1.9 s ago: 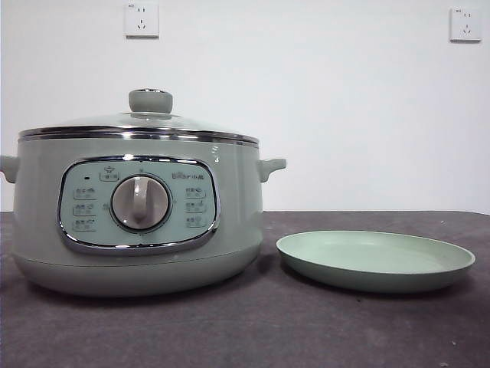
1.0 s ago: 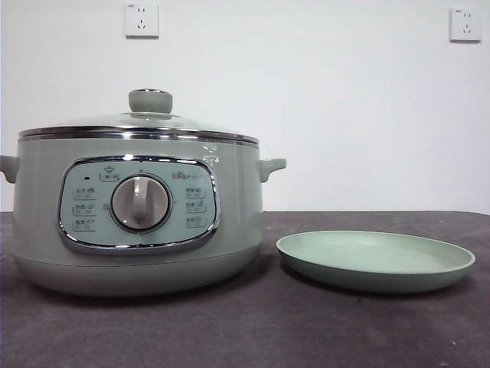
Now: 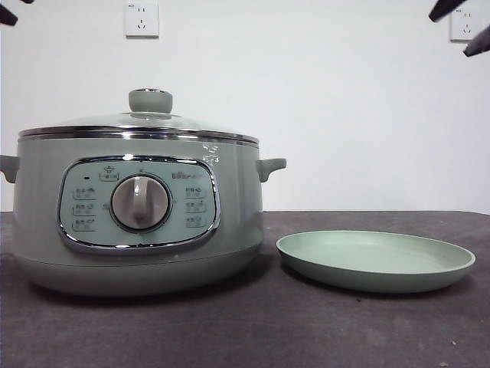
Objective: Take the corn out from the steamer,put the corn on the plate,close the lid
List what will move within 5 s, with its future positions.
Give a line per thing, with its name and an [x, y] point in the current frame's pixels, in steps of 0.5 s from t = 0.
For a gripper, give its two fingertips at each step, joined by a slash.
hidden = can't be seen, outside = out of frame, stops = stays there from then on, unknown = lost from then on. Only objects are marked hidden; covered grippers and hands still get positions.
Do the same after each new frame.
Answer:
glass steamer lid with knob: [139, 120] [139, 120] [139, 120] [140, 120] [126, 101] hidden hidden hidden hidden hidden [86, 2]
yellow corn cob: hidden hidden hidden hidden hidden hidden hidden hidden hidden [176, 121] [309, 51]
left gripper: [15, 22]/[32, 2] [69, 35]/[107, 5] [116, 82]/[165, 57] [132, 109]/[178, 99] [119, 88]/[159, 85] outside outside outside outside outside outside
right gripper: [431, 19]/[465, 54] [424, 15]/[466, 58] [422, 14]/[467, 60] [423, 15]/[467, 62] [400, 14]/[442, 63] [260, 50]/[306, 92] [157, 109]/[217, 130] [133, 176]/[193, 186] [146, 199]/[175, 200] [158, 128]/[188, 118] [289, 58]/[320, 38]

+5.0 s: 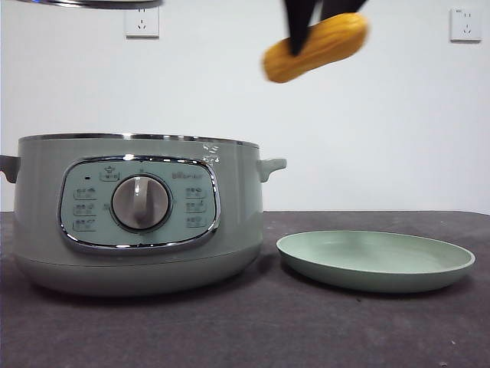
glass steamer lid with knob: [86, 2] [86, 5] [86, 6] [86, 6] [97, 20] [117, 65] [143, 110] [137, 117] stops
yellow corn cob: [315, 48] [382, 123] [387, 217] [382, 248] stops
left gripper: outside outside outside outside outside [101, 44]/[147, 43] [134, 96]/[177, 96] [126, 97]/[171, 95] [112, 53]/[167, 41] [103, 28]/[165, 10] outside
right gripper: [295, 55]/[325, 35] [361, 135]/[388, 116] [367, 227]/[394, 212] [363, 257]/[391, 242] [348, 213]/[401, 204] [367, 115]/[426, 116] [404, 85]/[466, 87] [406, 85]/[468, 89] [406, 84]/[468, 87] [426, 47]/[468, 50] [452, 2]/[467, 5]

